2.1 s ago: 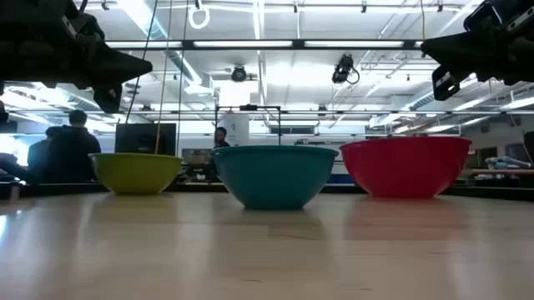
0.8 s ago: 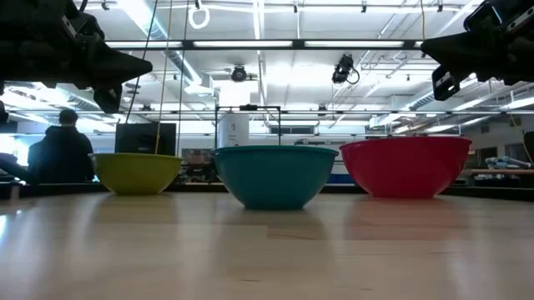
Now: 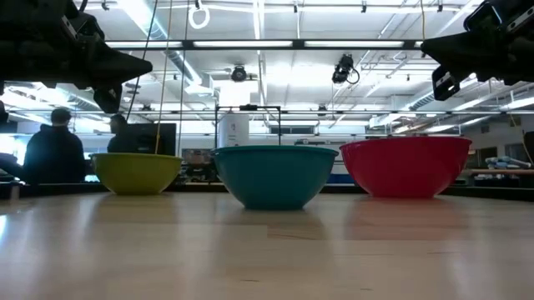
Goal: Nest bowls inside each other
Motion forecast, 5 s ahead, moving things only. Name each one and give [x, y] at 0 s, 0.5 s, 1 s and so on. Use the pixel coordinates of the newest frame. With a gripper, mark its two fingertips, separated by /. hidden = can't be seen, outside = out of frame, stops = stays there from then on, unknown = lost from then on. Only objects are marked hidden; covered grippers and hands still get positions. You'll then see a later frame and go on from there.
orange bowl: hidden hidden hidden hidden hidden hidden hidden hidden [29, 96] [37, 97] [46, 98]
robot's left gripper: [150, 67]/[150, 67] [151, 60]/[151, 60] [153, 51]/[153, 51] [167, 35]/[167, 35] [177, 71]/[178, 62] [66, 81]/[55, 55] outside outside [38, 125]/[38, 124] [72, 125]/[72, 125] [78, 127]/[78, 126]
robot's right gripper: [423, 46]/[422, 47] [423, 46]/[422, 47] [416, 52]/[415, 53] [406, 54]/[406, 55] [383, 60]/[383, 64] [347, 58]/[353, 72] [330, 98]/[341, 116] [319, 101]/[331, 120] [302, 79]/[313, 96] [306, 88]/[317, 103] [267, 94]/[279, 112]

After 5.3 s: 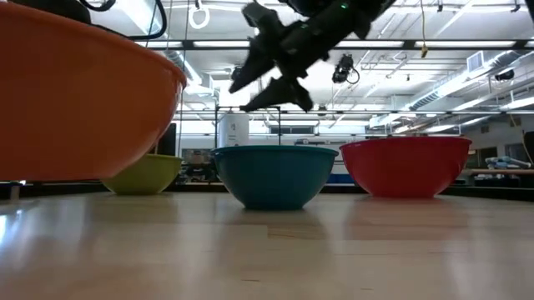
orange bowl: [52, 98] [97, 111] [142, 124] [191, 115] [225, 106] [264, 103] [327, 112] [378, 134] hidden hidden hidden
teal bowl: [275, 177] [278, 177] [281, 177] [287, 177] stops
large red bowl: [406, 167] [406, 167] [406, 167] [406, 167] [406, 167] [406, 167] [403, 166] [391, 166] [384, 167] stops
robot's left gripper: [70, 125]/[70, 125] [85, 127]/[85, 127] [136, 124]/[137, 124] [168, 120]/[168, 120] [199, 100]/[199, 100] [206, 82]/[213, 74] [188, 69]/[197, 56] [185, 79]/[195, 68] [177, 88]/[188, 77] [134, 130]/[144, 127] [127, 151]/[136, 155]
robot's right gripper: [229, 92]/[243, 110] [180, 92]/[195, 112] [211, 92]/[225, 104] [226, 63]/[237, 75] [241, 86]/[250, 93] [277, 112]/[279, 113] [352, 102]/[354, 103] [402, 138]/[406, 138] [401, 138]/[417, 140] [372, 94]/[386, 101] [361, 93]/[374, 102]

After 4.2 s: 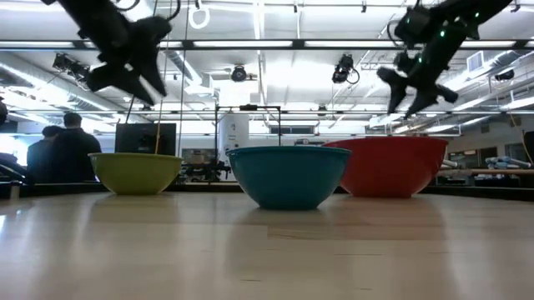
lime green bowl: [135, 173] [133, 171] [132, 168] [131, 169] [130, 172] [130, 173] [130, 173] [156, 160] [202, 112] [236, 80] [253, 77]
robot's left gripper: [155, 105]/[166, 96] [124, 148]/[134, 147] [137, 159]/[142, 164] [142, 175]/[143, 175] [178, 122]/[178, 122] [148, 144]/[158, 147] [140, 164]/[146, 170] [160, 156]/[160, 156] [177, 106]/[176, 107] [206, 95]/[205, 96] [222, 94]/[221, 95]
robot's right gripper: [388, 114]/[403, 119] [366, 94]/[379, 103] [360, 92]/[373, 101] [357, 90]/[369, 99] [349, 81]/[360, 92] [348, 79]/[359, 92] [345, 75]/[356, 89] [344, 75]/[356, 88] [306, 52]/[314, 68] [269, 49]/[279, 59] [272, 79]/[280, 83]

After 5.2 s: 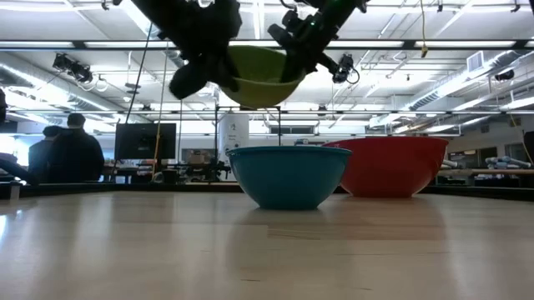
lime green bowl: [261, 77] [335, 97] [369, 128] [397, 152] hidden hidden hidden hidden hidden hidden hidden
teal bowl: [289, 177] [289, 177] [289, 177] [289, 177] [285, 177] [277, 167] [293, 124] [319, 107] [357, 121] [381, 140] hidden
robot's left gripper: [238, 82]/[236, 87] [222, 60]/[234, 62] [223, 79]/[234, 70] [240, 118]/[251, 108] [250, 163]/[262, 156] [266, 153]/[267, 153] [273, 118]/[274, 118] [284, 85]/[288, 83] [265, 104]/[275, 98] [262, 106]/[273, 100] [254, 106]/[265, 100]
robot's right gripper: [283, 84]/[284, 85] [356, 97]/[357, 97] [401, 141]/[402, 141] [391, 134]/[407, 136] [365, 101]/[379, 109] [348, 86]/[361, 99] [313, 94]/[325, 109] [317, 121]/[320, 123] [376, 129]/[378, 130] [396, 152]/[404, 153] [398, 127]/[416, 131]

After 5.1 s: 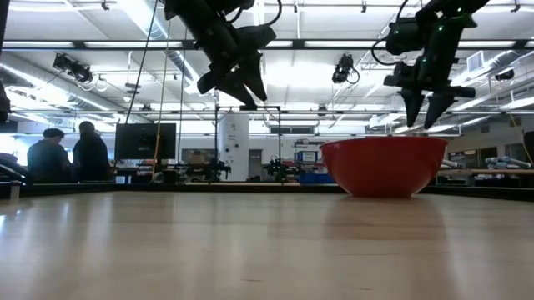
small pink bowl: hidden hidden hidden hidden hidden hidden [385, 109] [379, 124] [370, 148] hidden hidden
robot's left gripper: [255, 106]/[265, 100] [257, 101]/[267, 95] [252, 103]/[261, 98] [246, 74]/[255, 65] [237, 63]/[246, 54] [245, 63]/[254, 52] [249, 60]/[259, 49] [253, 55]/[263, 42] [255, 50]/[265, 37] [254, 51]/[264, 38] outside
robot's right gripper: [407, 127]/[424, 130] [409, 159]/[418, 160] [406, 119]/[414, 122] [504, 85]/[506, 96] outside outside [495, 139]/[494, 142] [376, 122]/[378, 123] [386, 148]/[389, 149] [384, 144]/[394, 149] [342, 36]/[342, 47]

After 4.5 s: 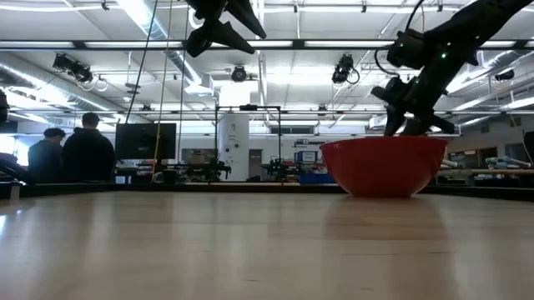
robot's left gripper: [254, 51]/[264, 38] outside outside [166, 14]/[166, 13] [160, 53]/[160, 52] [158, 59]/[157, 59] stops
robot's right gripper: [384, 144]/[394, 149] [342, 36]/[342, 47] outside [421, 8]/[421, 8] [431, 43]/[431, 43] [423, 62]/[423, 62] [419, 72]/[418, 74] stops

